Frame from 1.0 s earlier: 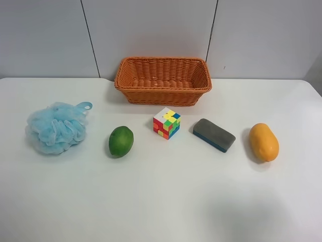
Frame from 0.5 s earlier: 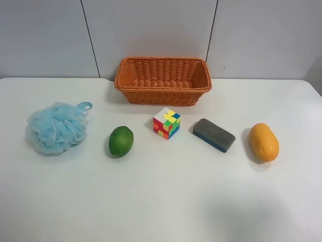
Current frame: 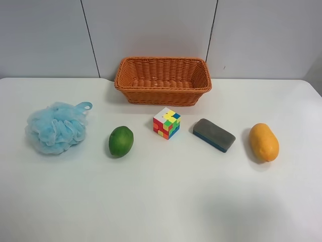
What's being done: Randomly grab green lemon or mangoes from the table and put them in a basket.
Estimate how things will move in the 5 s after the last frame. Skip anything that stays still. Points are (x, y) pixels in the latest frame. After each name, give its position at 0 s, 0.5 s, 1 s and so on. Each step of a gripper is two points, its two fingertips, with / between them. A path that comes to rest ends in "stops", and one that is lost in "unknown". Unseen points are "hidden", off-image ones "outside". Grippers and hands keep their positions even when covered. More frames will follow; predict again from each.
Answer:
yellow mango: (264, 143) (264, 143) (264, 143) (264, 143) (265, 143) (268, 140) (273, 136) (284, 100) (266, 60) (213, 46) (185, 53)
black robot gripper: outside outside (289, 112)/(319, 109) (265, 137)/(307, 133) (255, 147)/(293, 143) (255, 148)/(287, 143) (261, 144)/(287, 140) (269, 108)/(300, 103) (250, 69)/(283, 61) (201, 55)/(227, 47) (176, 64)/(196, 58)

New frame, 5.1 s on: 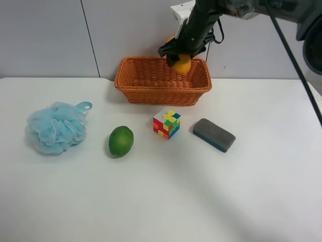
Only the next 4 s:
yellow mango: (179, 55) (172, 72) (168, 80) stops
black robot gripper: (170, 66)/(188, 60) (166, 81)/(186, 74) (162, 86)/(189, 77) (174, 66)/(205, 56) (177, 29)/(212, 22) (254, 77)/(281, 72) outside outside outside

